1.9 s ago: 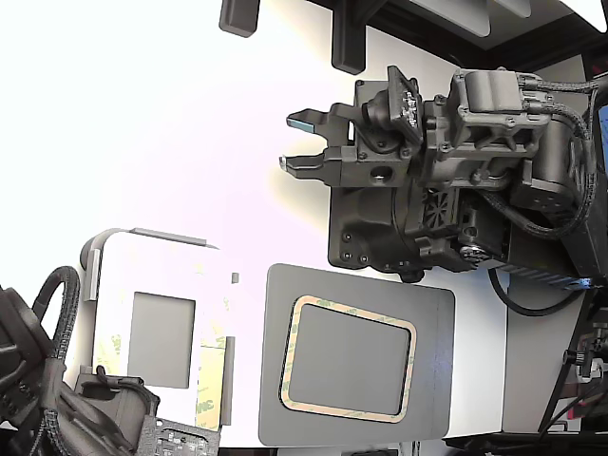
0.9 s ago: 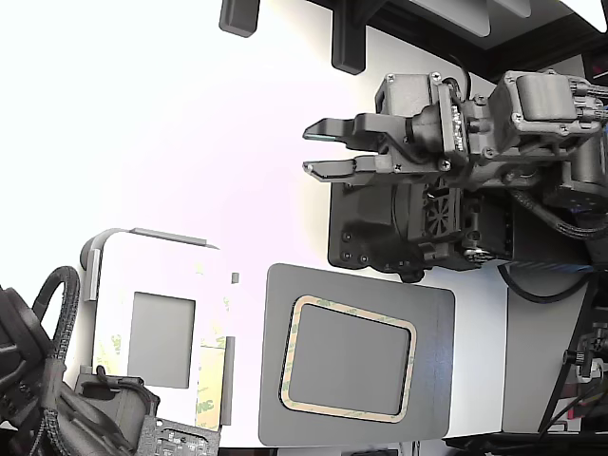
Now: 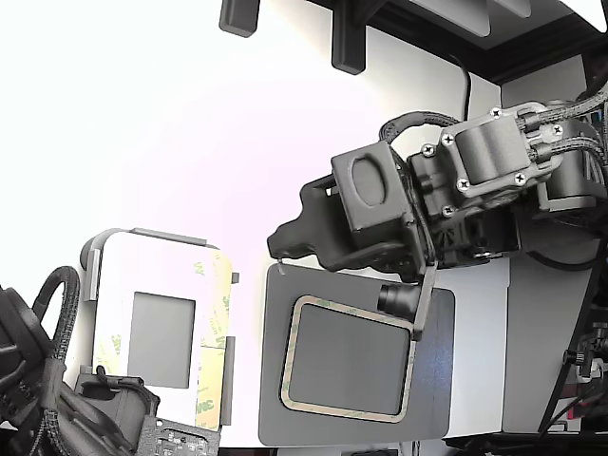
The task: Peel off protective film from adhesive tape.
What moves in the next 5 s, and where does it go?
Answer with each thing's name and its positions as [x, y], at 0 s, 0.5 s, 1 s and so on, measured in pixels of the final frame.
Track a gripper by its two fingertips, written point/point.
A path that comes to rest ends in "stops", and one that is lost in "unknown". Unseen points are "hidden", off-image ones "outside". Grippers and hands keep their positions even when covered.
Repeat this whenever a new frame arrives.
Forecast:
right gripper: [268, 242]/[275, 256] [232, 294]/[241, 306] [210, 332]/[222, 341] [185, 361]/[199, 368] [174, 383]/[187, 389] [172, 390]/[184, 394] [171, 393]/[183, 397] stops

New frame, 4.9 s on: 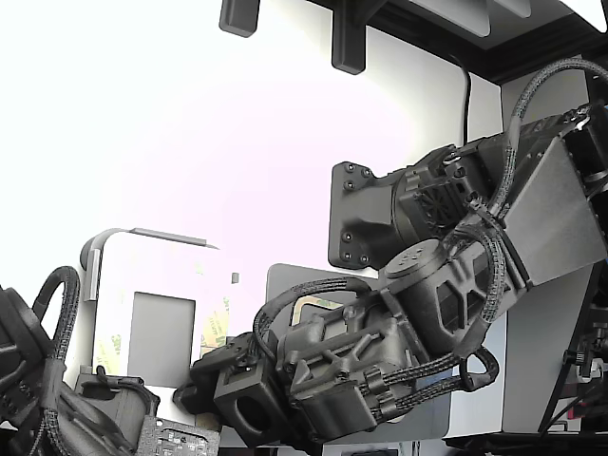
right gripper: [173, 397]/[184, 401] [174, 398]/[185, 402] [173, 399]/[184, 402] [172, 399]/[183, 403] [172, 398]/[183, 402] [173, 398]/[184, 402] [175, 398]/[184, 402] [176, 402]/[184, 405] [178, 406]/[184, 409] [179, 410]/[184, 412] [180, 414]/[184, 416]

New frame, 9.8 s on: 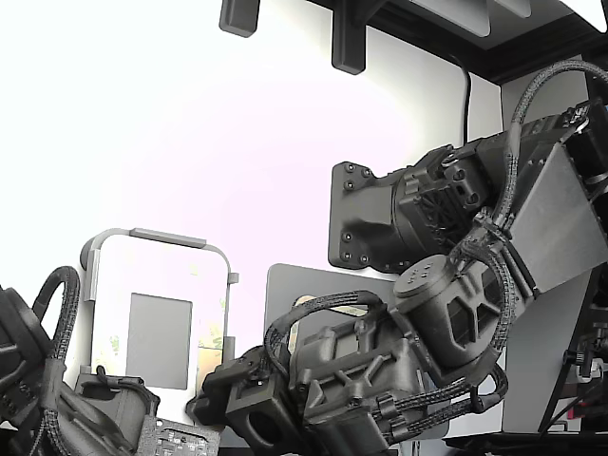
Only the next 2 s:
right gripper: [185, 408]/[190, 411] [182, 401]/[191, 406] [185, 382]/[198, 391] [219, 323]/[234, 337] [246, 276]/[263, 294]

